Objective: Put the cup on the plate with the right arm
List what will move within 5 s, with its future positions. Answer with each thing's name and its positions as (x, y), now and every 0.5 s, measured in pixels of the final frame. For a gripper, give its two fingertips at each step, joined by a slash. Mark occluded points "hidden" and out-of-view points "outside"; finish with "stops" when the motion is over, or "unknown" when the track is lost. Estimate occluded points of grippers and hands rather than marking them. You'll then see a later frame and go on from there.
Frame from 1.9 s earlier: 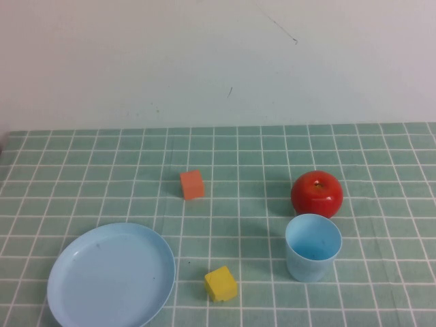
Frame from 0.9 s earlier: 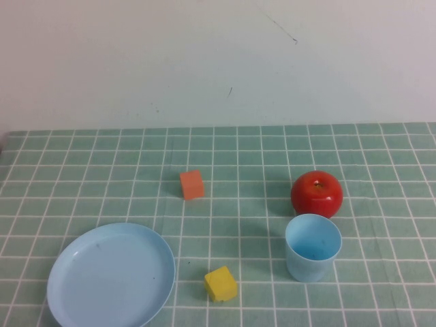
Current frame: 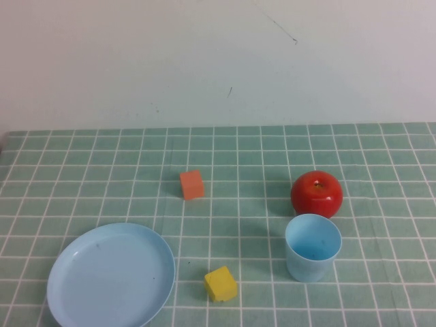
robot's right gripper: outside outside outside outside outside outside outside outside outside (409, 190)/(409, 189) (336, 215)/(348, 201)

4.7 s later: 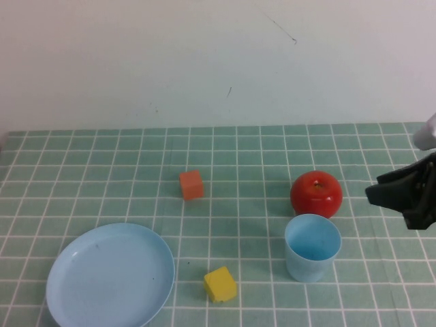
light blue cup: (313, 247) (313, 247) (315, 247) (255, 219) (178, 221) (138, 247) (131, 247) (123, 247) (115, 247) stops
robot's right gripper: (371, 194)/(380, 185) (327, 215)/(341, 199) (318, 239)/(327, 228) (287, 202)/(288, 200) (181, 201)/(182, 200) (137, 231)/(138, 229) (136, 240)/(144, 225) (117, 217)/(125, 201) (173, 145)/(174, 141) (417, 49)/(417, 49) outside

